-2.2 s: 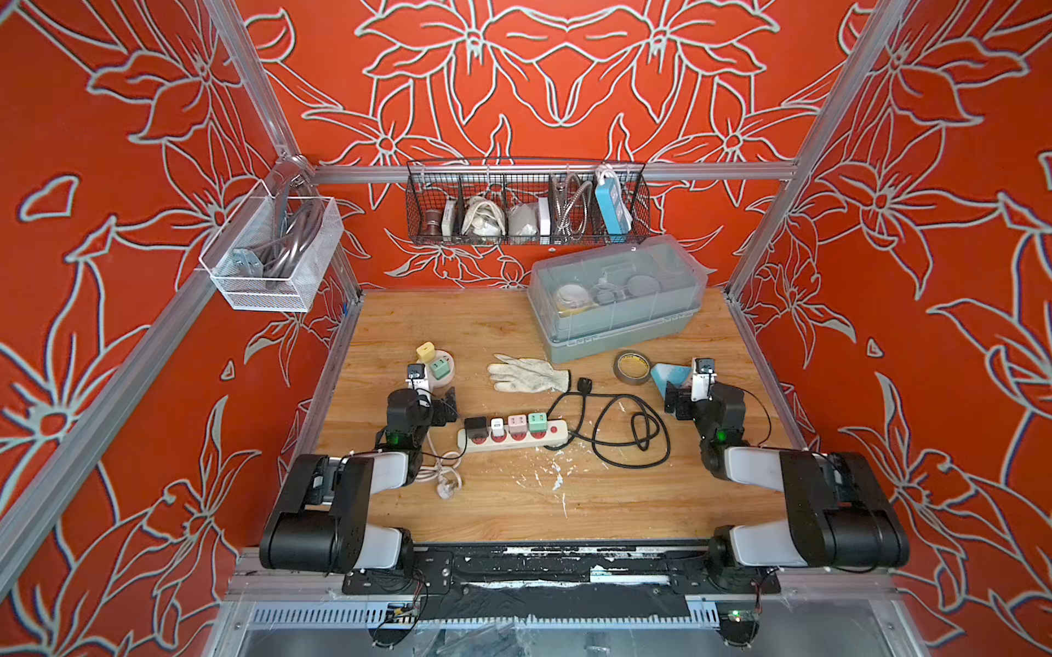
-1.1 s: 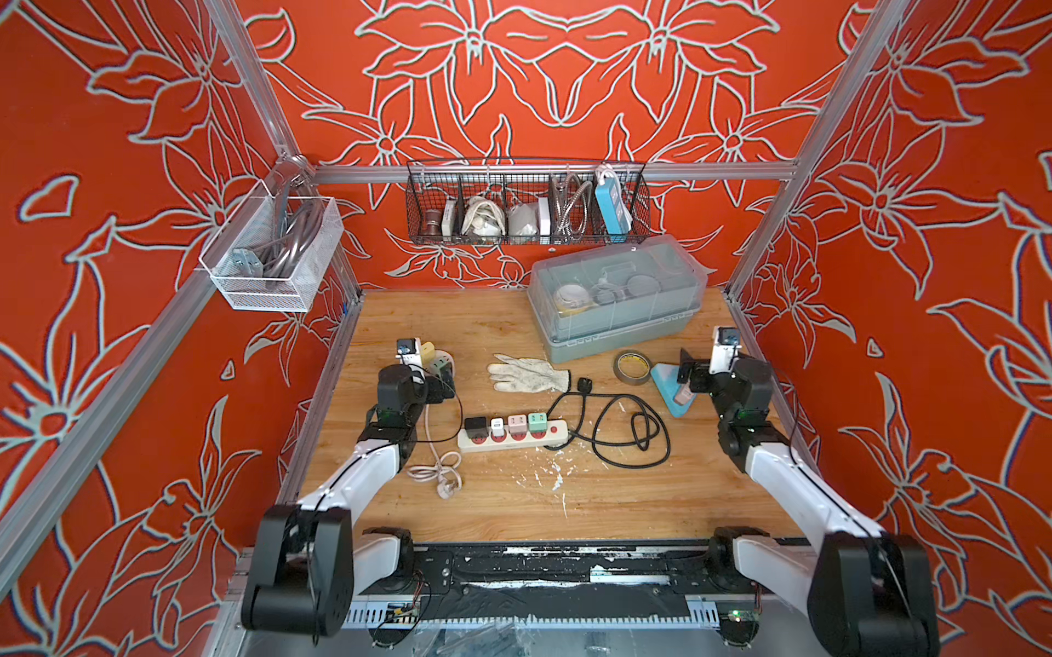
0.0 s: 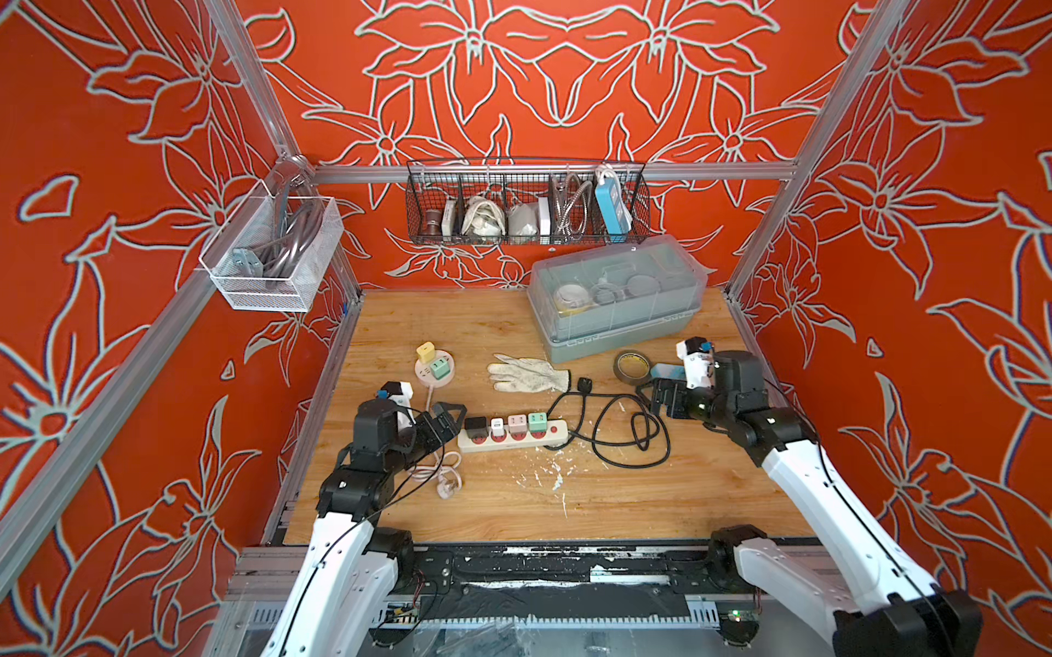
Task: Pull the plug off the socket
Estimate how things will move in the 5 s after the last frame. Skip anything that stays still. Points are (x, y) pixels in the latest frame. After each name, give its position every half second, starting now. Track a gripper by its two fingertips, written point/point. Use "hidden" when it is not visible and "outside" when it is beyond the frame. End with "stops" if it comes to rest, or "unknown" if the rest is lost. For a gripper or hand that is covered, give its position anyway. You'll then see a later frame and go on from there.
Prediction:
black plug adapter: (475, 427) (475, 427) (475, 427) (475, 427) (477, 422) (482, 411) (481, 405) (482, 404) (487, 401) stops
robot's left gripper: (440, 427)/(465, 409) (463, 434)/(487, 421) (462, 439)/(485, 425) (449, 444)/(477, 420) (443, 437)/(464, 411) (463, 454)/(475, 437) (475, 451)/(486, 431) (490, 445)/(498, 426) stops
robot's right gripper: (636, 389)/(671, 392) (577, 421)/(602, 393) (545, 424)/(548, 395) (537, 436)/(534, 414) (534, 430)/(534, 419) (535, 430)/(538, 421) (529, 429)/(534, 421) (528, 431)/(533, 423) (529, 432)/(537, 421) (525, 437)/(534, 423) (527, 439)/(532, 434)

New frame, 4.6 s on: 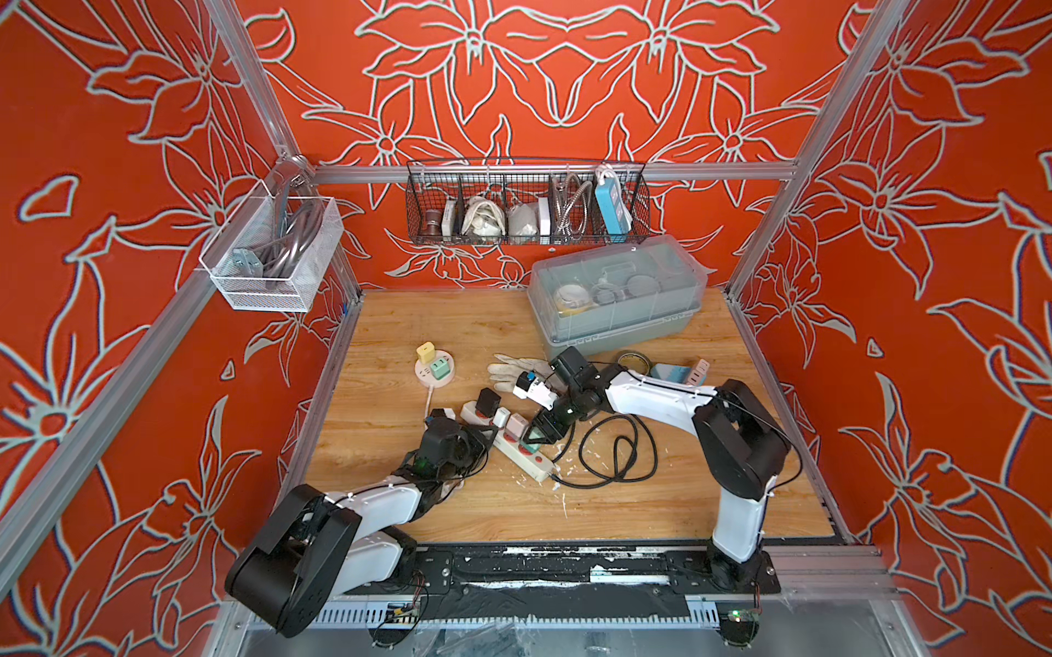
white power strip with red sockets: (508, 442) (514, 436) (521, 430) (528, 430) (531, 430) (530, 436) (529, 441) (528, 440) (527, 440) (529, 438) (535, 434)
green plug adapter: (531, 437) (537, 431) (544, 425) (552, 427) (555, 427) (556, 431) (556, 435) (555, 435) (554, 435) (557, 434) (561, 431)
pink plug adapter: (516, 425) (521, 418) (527, 413) (536, 414) (538, 414) stops
small white plug adapter: (501, 417) (507, 410) (513, 404) (521, 406) (523, 406) (522, 413) (520, 417) (520, 416) (521, 415) stops
black plug adapter: (487, 402) (494, 395) (501, 390) (508, 393) (510, 393) (508, 399) (506, 403) (506, 402) (508, 401) stops
robot's left gripper: (490, 438)/(495, 431) (492, 438)/(497, 430) (500, 430)/(505, 422) (509, 432)/(514, 425) (512, 431)/(517, 424) (508, 438)/(515, 431) (493, 452)/(507, 436) (502, 454)/(515, 438) (511, 449)/(522, 434) (523, 441)/(525, 434) (525, 441)/(528, 434)
robot's right gripper: (525, 441)/(533, 429) (529, 438)/(534, 433) (537, 428)/(543, 424) (546, 429)/(552, 424) (551, 427)/(557, 422) (548, 437)/(553, 433) (548, 438)/(554, 434) (546, 440)/(552, 436) (544, 442)/(550, 438) (546, 440)/(552, 436) (552, 436)/(558, 430)

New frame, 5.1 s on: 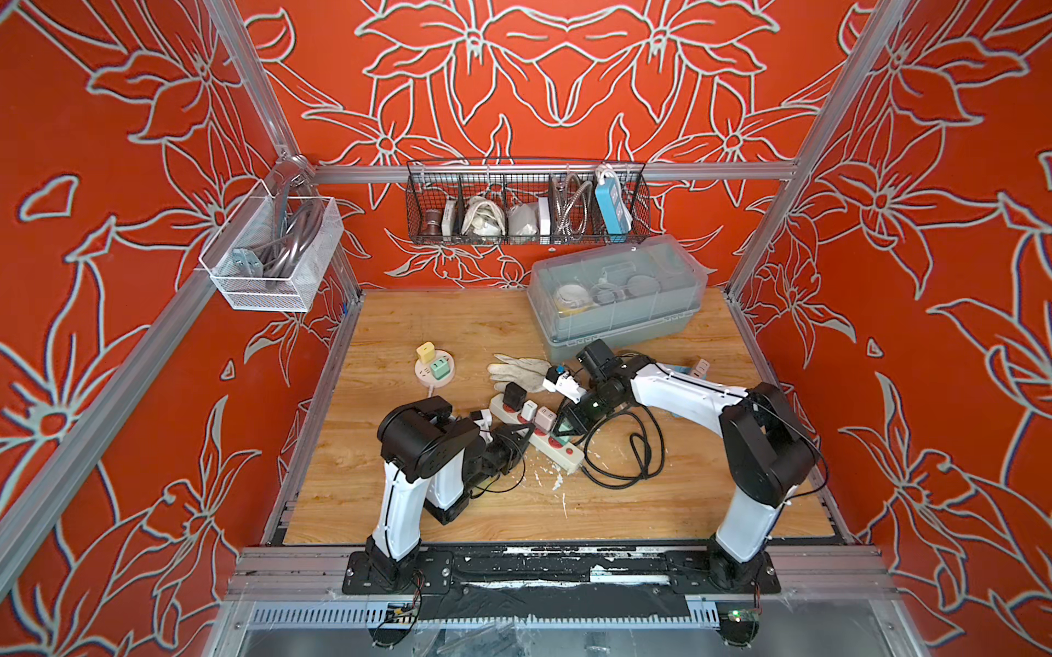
green plug adapter: (562, 430) (565, 420) (595, 429) (579, 411) (568, 404) stops
pink plug adapter: (544, 419) (549, 417) (549, 417) (548, 418) (547, 419) (549, 419) (547, 420) (552, 420) (561, 419) (566, 421) (572, 410)
small white plug adapter: (529, 411) (534, 407) (534, 407) (534, 409) (534, 409) (534, 409) (534, 412) (539, 412) stops
black plug adapter: (515, 396) (523, 393) (523, 393) (523, 393) (523, 393) (523, 393) (523, 396) (528, 397) (536, 394) stops
robot's right gripper: (556, 432)/(562, 427) (557, 426)/(563, 420) (588, 426)/(597, 422) (575, 409)/(587, 407) (571, 400)/(591, 395) (545, 424)/(560, 416) (549, 428)/(555, 424) (554, 431)/(561, 426) (562, 431)/(569, 426) (567, 432)/(574, 429) (575, 407)/(582, 402)

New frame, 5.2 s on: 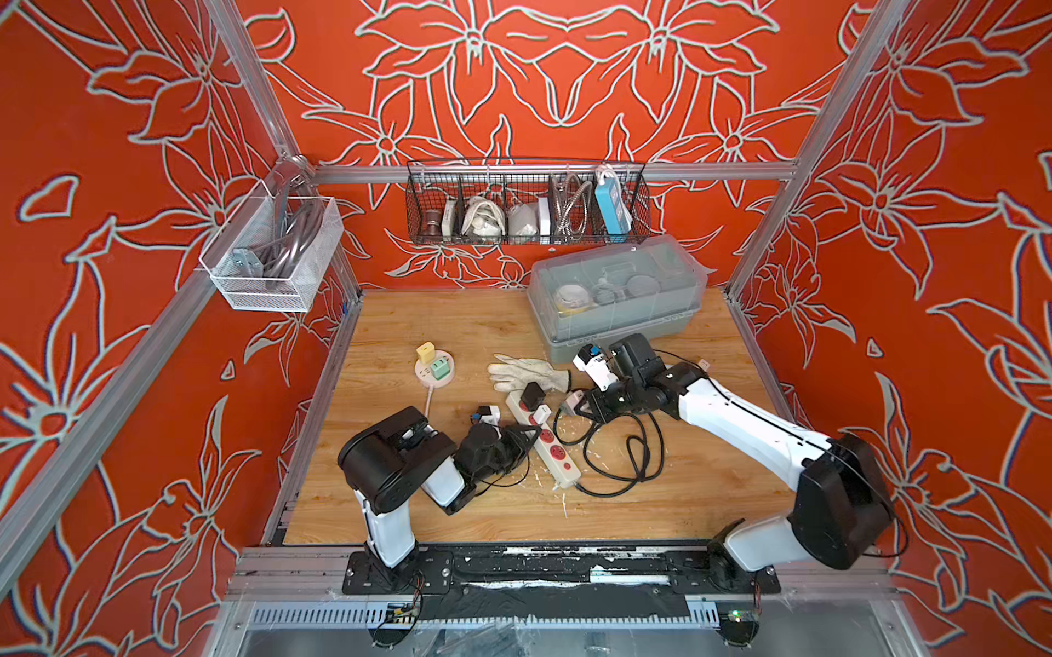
pink plug adapter: (577, 401) (576, 421) stops
small white plug adapter: (541, 414) (532, 419) (528, 422) (531, 420) (533, 418) (539, 414) (546, 411) (542, 398) (597, 417) (603, 437) (607, 438)
robot's right gripper: (576, 410)/(584, 406) (572, 426)/(585, 423) (561, 404)/(581, 399) (530, 419)/(548, 413) (526, 422)/(532, 420) (533, 417)/(540, 416) (542, 417)/(550, 415) (538, 400)/(546, 397) (590, 419)/(598, 418) (593, 438)/(611, 437) (569, 404)/(591, 400)

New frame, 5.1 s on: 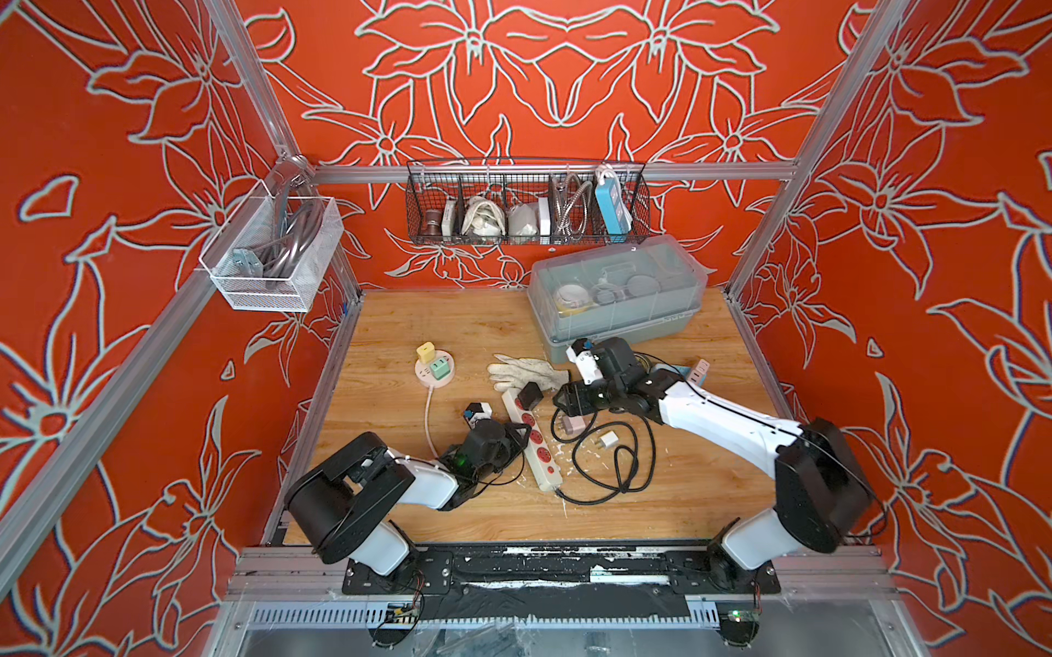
black plug adapter: (528, 396) (529, 396) (533, 396) (540, 396) (547, 392) (557, 379) (576, 382) (591, 404) (601, 436) stops
robot's left gripper: (520, 441)/(527, 434) (521, 440)/(527, 434) (523, 440)/(528, 434) (528, 439)/(534, 433) (533, 442)/(539, 436) (533, 439)/(538, 433) (505, 450)/(522, 438) (475, 432)/(506, 424) (464, 443)/(503, 442) (461, 445)/(500, 444) (441, 428)/(478, 419)
robot's right gripper: (555, 401)/(577, 395) (526, 399)/(546, 392) (527, 397)/(535, 395) (536, 395)/(544, 395) (542, 398)/(552, 397) (548, 377)/(556, 375) (571, 376)/(580, 373) (613, 410)/(623, 409) (607, 448)/(615, 448) (606, 457)/(623, 458) (614, 426)/(643, 423)

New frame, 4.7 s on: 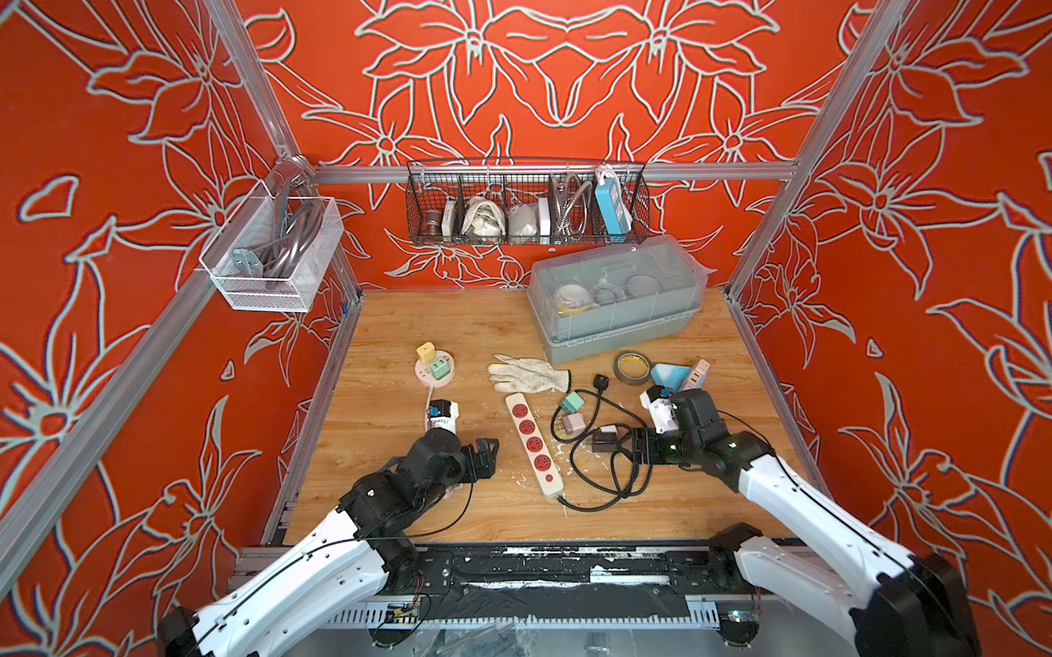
round pink socket with green plug: (434, 370) hidden (434, 370) (434, 370) (434, 370) (434, 370) (434, 370) (434, 370) (438, 369) (440, 380) (439, 396)
yellow plug adapter: (426, 351) (426, 351) hidden hidden hidden hidden (426, 351) hidden hidden hidden (426, 392)
robot's left gripper: (457, 445)/(496, 442) (421, 408)/(454, 394) (418, 365)/(441, 361) (423, 343)/(441, 349) (419, 345)/(436, 352) (422, 346)/(434, 351) (419, 335)/(435, 341) (421, 345)/(437, 351) (422, 349)/(433, 353) (427, 366)/(437, 368) (419, 391)/(429, 388)
robot's right gripper: (617, 445)/(641, 445) (595, 420)/(624, 413) (556, 417)/(585, 404) (553, 417)/(581, 402) (552, 418)/(580, 403) (552, 419)/(579, 404) (551, 420)/(579, 404) (551, 422)/(578, 407) (551, 422)/(578, 406) (544, 418)/(577, 407) (489, 390)/(517, 389)

